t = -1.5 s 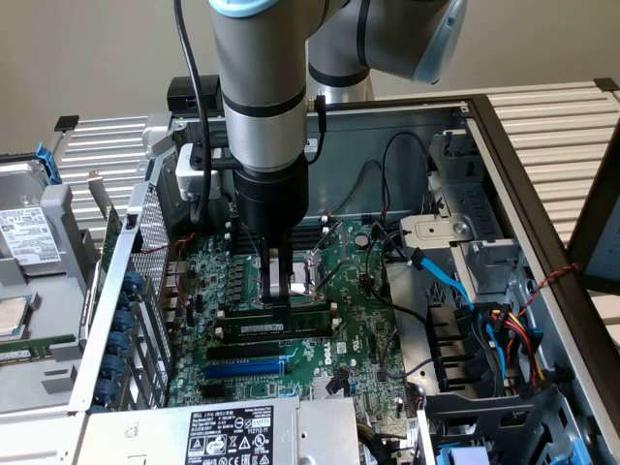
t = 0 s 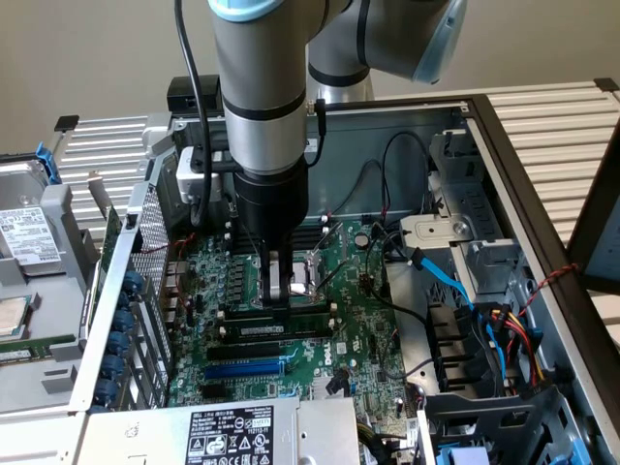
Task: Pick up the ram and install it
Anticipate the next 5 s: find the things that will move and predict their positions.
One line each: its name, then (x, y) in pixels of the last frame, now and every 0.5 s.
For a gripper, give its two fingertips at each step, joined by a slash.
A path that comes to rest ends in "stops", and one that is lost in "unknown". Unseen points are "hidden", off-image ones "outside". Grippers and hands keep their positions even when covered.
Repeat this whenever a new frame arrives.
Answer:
black robot gripper: (281, 321)/(281, 317) (281, 321)/(281, 317) (281, 321)/(281, 317) (281, 321)/(281, 317) (281, 317)/(281, 313) (280, 311)/(280, 307) (280, 304)/(280, 301) stops

